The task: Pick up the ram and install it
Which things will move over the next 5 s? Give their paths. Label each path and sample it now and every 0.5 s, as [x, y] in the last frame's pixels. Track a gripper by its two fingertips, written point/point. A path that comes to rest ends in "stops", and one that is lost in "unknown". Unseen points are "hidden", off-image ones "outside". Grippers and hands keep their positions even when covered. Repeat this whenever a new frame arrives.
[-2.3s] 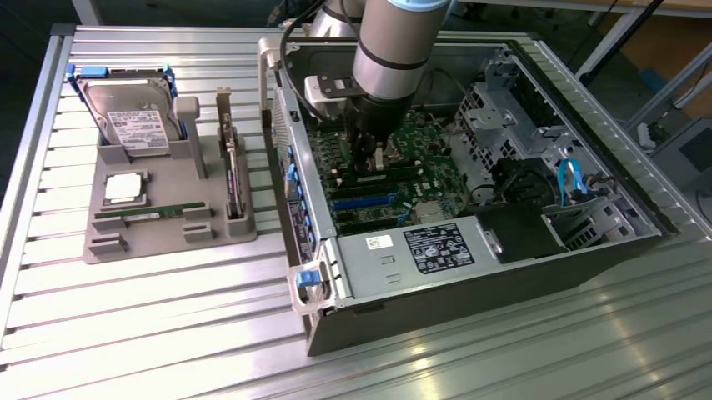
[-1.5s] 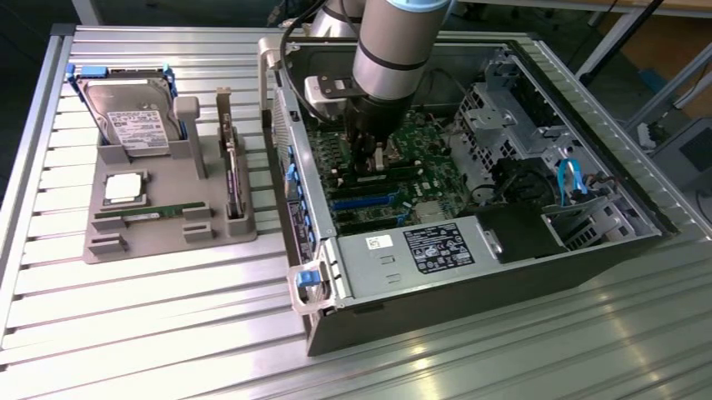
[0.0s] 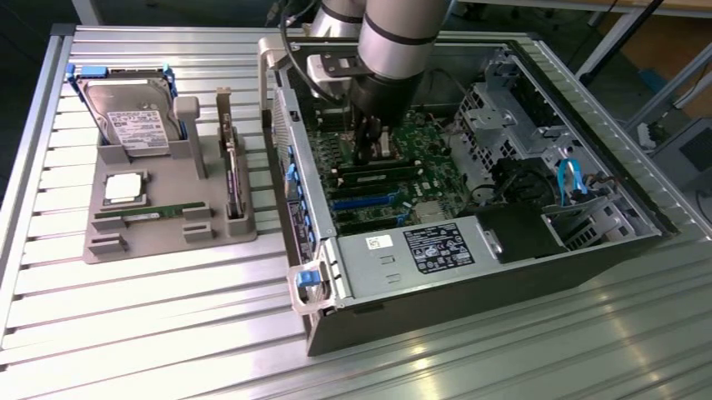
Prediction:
gripper: [339, 171]/[339, 172] [341, 162]/[341, 162] [343, 154]/[343, 154] [345, 148]/[345, 148] [347, 140]/[347, 140] [350, 130]/[350, 130] [351, 126]/[351, 126] [353, 126]/[353, 126] [364, 125]/[364, 125] [373, 125]/[373, 125] [385, 125]/[385, 125]

